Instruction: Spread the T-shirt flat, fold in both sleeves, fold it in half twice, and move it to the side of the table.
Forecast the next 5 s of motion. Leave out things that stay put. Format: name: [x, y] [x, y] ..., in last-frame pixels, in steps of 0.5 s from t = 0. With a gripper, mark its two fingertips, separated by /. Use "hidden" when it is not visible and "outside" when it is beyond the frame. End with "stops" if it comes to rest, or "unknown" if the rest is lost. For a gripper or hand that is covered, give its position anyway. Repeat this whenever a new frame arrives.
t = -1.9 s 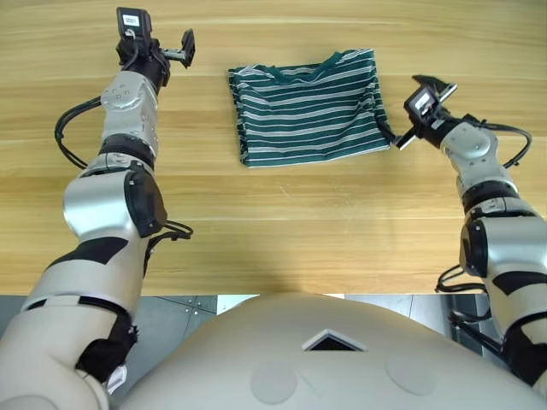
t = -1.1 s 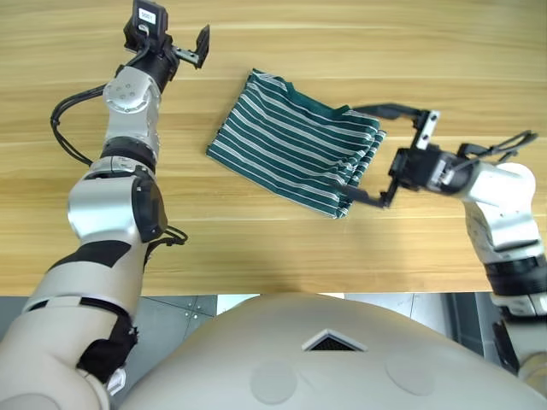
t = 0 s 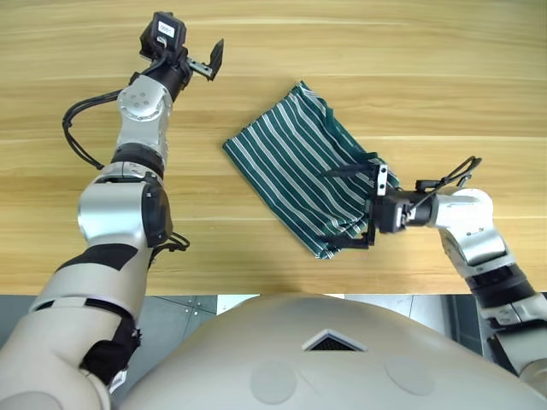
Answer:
green striped T-shirt: [309, 171] [309, 171] [304, 173] [280, 183] [280, 183] [280, 183] [280, 183] [280, 183] [280, 183] [281, 185] [286, 195]
left gripper: [171, 13]/[223, 38] [175, 13]/[226, 41] [178, 8]/[228, 39] [180, 28]/[224, 64] [207, 129]/[216, 184] [231, 205]/[220, 250] [247, 223]/[231, 265] [248, 226]/[233, 264] [244, 238]/[238, 258] [238, 244]/[237, 250] [233, 244]/[231, 250]
right gripper: [320, 174]/[316, 238] [383, 120]/[356, 175] [404, 156]/[378, 203] [344, 193]/[338, 247] [378, 174]/[372, 223] [345, 203]/[352, 251] [333, 212]/[343, 259] [329, 213]/[340, 255] [330, 221]/[339, 245] [335, 232]/[338, 239] [340, 236]/[344, 244]

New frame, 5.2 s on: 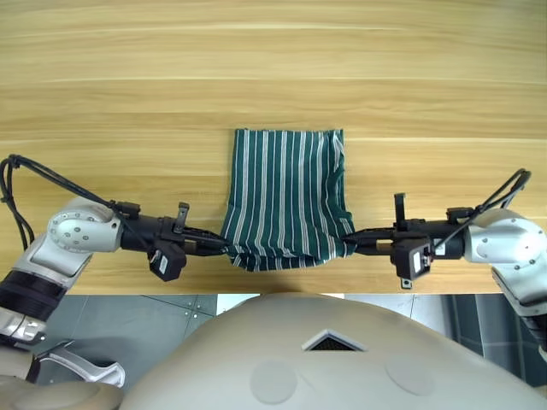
green striped T-shirt: [289, 200] [287, 204] [287, 191] [288, 173] [291, 156] [293, 141] [293, 140] [293, 140] [294, 140] [306, 136] [329, 133]
left gripper: [231, 243]/[229, 250] [233, 230]/[232, 239] [236, 184]/[235, 192] [236, 141]/[239, 149] [232, 118]/[245, 132] [228, 93]/[251, 111] [223, 31]/[256, 52] [253, 106]/[259, 129] [256, 136]/[256, 141] stops
right gripper: [343, 238]/[346, 247] [341, 231]/[344, 240] [341, 196]/[342, 204] [346, 154]/[341, 163] [354, 121]/[342, 134] [363, 88]/[342, 104] [372, 59]/[339, 83] [307, 88]/[295, 111] [282, 116]/[282, 121] [301, 105]/[300, 109] [330, 104]/[328, 109]

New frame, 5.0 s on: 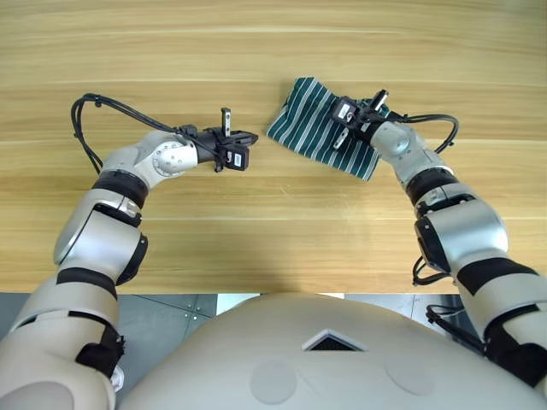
green striped T-shirt: [330, 129] [321, 186] [321, 187] [319, 188] [319, 187] [317, 185] [311, 182] [305, 178] [305, 175] [307, 173] [404, 139]
left gripper: [258, 136]/[257, 138] [260, 130]/[260, 133] [272, 150]/[272, 154] [271, 151]/[271, 154] [271, 155]/[270, 158] [269, 144]/[268, 148] [253, 105]/[253, 108] [237, 66]/[238, 69] [240, 74]/[241, 77] [249, 93]/[250, 97] [254, 94]/[255, 97]
right gripper: [332, 100]/[330, 104] [307, 166]/[307, 171] [305, 166]/[305, 171] [300, 166]/[300, 171] [298, 165]/[298, 171] [298, 163]/[298, 168] [299, 159]/[298, 164] [300, 155]/[299, 161] [290, 150]/[289, 155] [277, 145]/[276, 149] [408, 97]/[404, 100]

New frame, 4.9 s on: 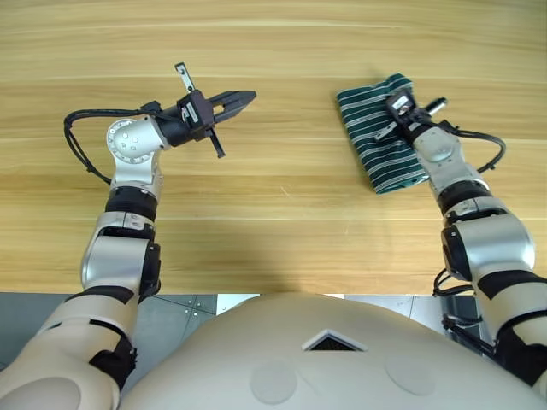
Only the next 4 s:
green striped T-shirt: [387, 134] [470, 160] [488, 163] stops
left gripper: [255, 91]/[256, 95] [250, 102]/[251, 105] [226, 67]/[228, 71] [181, 36]/[184, 37] [165, 72]/[168, 72] [166, 78]/[170, 78] [169, 78]/[172, 79] [171, 76]/[174, 77] [172, 75]/[176, 75]
right gripper: [390, 91]/[386, 95] [481, 118]/[477, 120] [444, 68]/[440, 69] [361, 19]/[358, 20] [357, 45]/[354, 46] [359, 51]/[356, 52] [366, 55]/[363, 56] [369, 55]/[366, 56] [372, 55]/[369, 56]

